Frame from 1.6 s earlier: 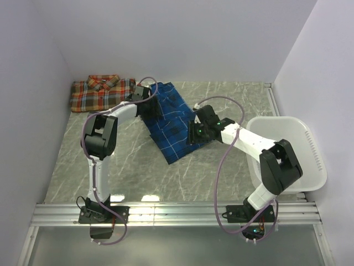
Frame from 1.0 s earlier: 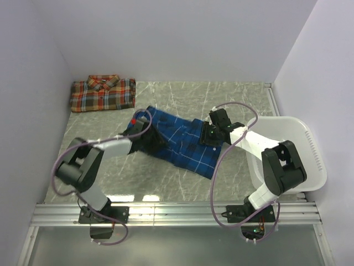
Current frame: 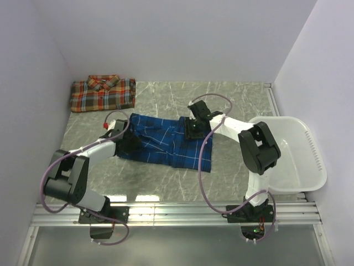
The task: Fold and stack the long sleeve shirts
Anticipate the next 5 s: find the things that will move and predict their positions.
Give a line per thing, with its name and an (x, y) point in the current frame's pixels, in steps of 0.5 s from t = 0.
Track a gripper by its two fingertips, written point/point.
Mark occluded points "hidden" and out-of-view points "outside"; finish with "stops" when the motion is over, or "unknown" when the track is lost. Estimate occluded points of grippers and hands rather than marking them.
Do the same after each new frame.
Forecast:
blue plaid shirt: (167, 142) (162, 141) (157, 140) (155, 140) (155, 140) (154, 139) (152, 138) (151, 138) (153, 141) (169, 136) (179, 135)
robot's left gripper: (134, 149)/(140, 143) (120, 144)/(134, 133) (168, 139)/(185, 142) (192, 154)/(204, 164) (190, 156)/(200, 165) (192, 160)/(192, 160) (188, 153)/(188, 153) (189, 151)/(189, 151) (187, 147)/(200, 150) (154, 138)/(169, 134) (132, 155)/(142, 147)
robot's right gripper: (184, 140)/(190, 139) (172, 129)/(180, 128) (207, 116)/(221, 121) (216, 122)/(229, 129) (217, 125)/(229, 133) (210, 131)/(220, 140) (198, 133)/(205, 142) (184, 131)/(190, 138) (184, 134)/(185, 134) (195, 115)/(196, 115) (202, 112)/(202, 112)

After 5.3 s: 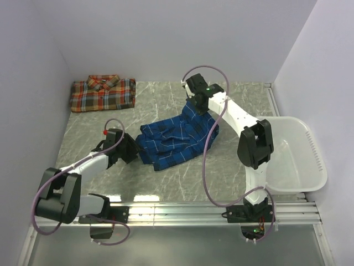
blue plaid shirt: (180, 137) (175, 139) (168, 139) (164, 140) stops
robot's left gripper: (137, 156)/(144, 149) (144, 154)/(145, 153) (145, 153)/(145, 152) (146, 154)/(146, 153) (146, 154)/(146, 154) (146, 154)/(146, 154) (144, 155)/(145, 154) (132, 145)/(141, 136) (143, 132)/(148, 128) (144, 132)/(148, 127) (142, 121)/(151, 115)
robot's right gripper: (201, 113)/(202, 113) (193, 113)/(193, 112) (173, 127)/(173, 126) (163, 134)/(164, 133) (155, 140)/(157, 138) (148, 141)/(154, 137) (145, 137)/(152, 134) (165, 137)/(171, 137) (156, 154)/(160, 154) (156, 169)/(160, 169) (168, 134)/(171, 134)

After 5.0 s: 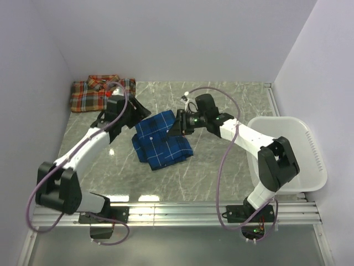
robot's left gripper: (141, 120)/(150, 113) (156, 161)/(162, 157) (152, 160)/(159, 154) (154, 140)/(161, 134) (147, 143)/(154, 135) (150, 121)/(156, 114) (146, 124)/(152, 116) (147, 131)/(155, 124) (148, 165)/(155, 159) (137, 154)/(148, 146) (137, 145)/(146, 140)
robot's right gripper: (167, 135)/(170, 135) (176, 154)/(180, 156) (179, 148)/(183, 149) (161, 130)/(164, 131) (168, 133)/(170, 135) (161, 109)/(163, 111) (176, 116)/(178, 119) (177, 133)/(180, 134) (180, 159)/(184, 160) (185, 151)/(189, 151) (171, 164)/(175, 163)

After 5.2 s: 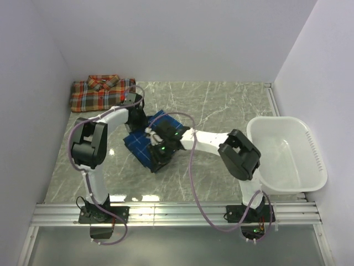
robot's left gripper: (136, 131)/(146, 127) (116, 121)/(130, 110) (132, 154)/(141, 145) (138, 151)/(141, 149) (119, 140)/(133, 132) (145, 134)/(165, 137) (166, 151)/(179, 161) (169, 153)/(177, 161) (173, 155)/(173, 155) (175, 150)/(175, 150) (177, 152)/(177, 152)
robot's right gripper: (152, 172)/(155, 170) (169, 141)/(177, 140) (185, 128)/(194, 129) (184, 136)/(190, 136) (173, 152)/(180, 152) (192, 132)/(205, 134) (204, 128)/(218, 133) (206, 127)/(218, 133) (199, 131)/(209, 139) (178, 133)/(186, 142) (169, 134)/(176, 143)

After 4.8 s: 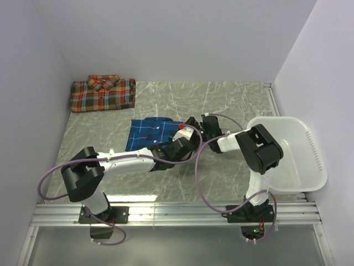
blue plaid shirt: (155, 140) (157, 142) (162, 142) (183, 127) (202, 112) (194, 122) (185, 133) (180, 140) stops
robot's left gripper: (176, 151)/(176, 151) (180, 154)/(180, 154) (171, 136)/(185, 138) (118, 120)/(134, 115) (109, 129)/(124, 122) (105, 129)/(120, 122) (101, 129)/(115, 121) (101, 128)/(115, 119) (116, 137)/(127, 128) (144, 145)/(152, 137) (147, 148)/(154, 141)
robot's right gripper: (172, 134)/(180, 143) (167, 134)/(171, 139) (171, 136)/(171, 136) (189, 119)/(189, 119) (214, 80)/(214, 80) (192, 123)/(192, 122) (168, 142)/(168, 140) (153, 157)/(156, 146) (167, 147)/(172, 143) (170, 167)/(174, 165) (169, 165)/(173, 162)

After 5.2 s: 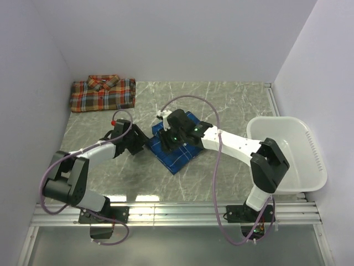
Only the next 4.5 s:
blue plaid shirt: (179, 141) (179, 141) (179, 141) (179, 142) (179, 142) (179, 142) (179, 142) (177, 141) (165, 135) (165, 135)
robot's left gripper: (143, 148)/(151, 141) (140, 148)/(146, 143) (145, 145)/(147, 143) (147, 143)/(147, 143) (147, 143)/(147, 143) (134, 148)/(141, 140) (153, 135)/(159, 131) (156, 149)/(158, 148) (136, 127)/(145, 121) (142, 150)/(151, 144)
robot's right gripper: (162, 150)/(167, 146) (149, 144)/(155, 139) (153, 144)/(155, 142) (153, 143)/(153, 143) (150, 144)/(150, 144) (150, 139)/(156, 134) (191, 123)/(196, 123) (197, 136)/(201, 137) (183, 137)/(186, 138) (178, 113)/(181, 115)

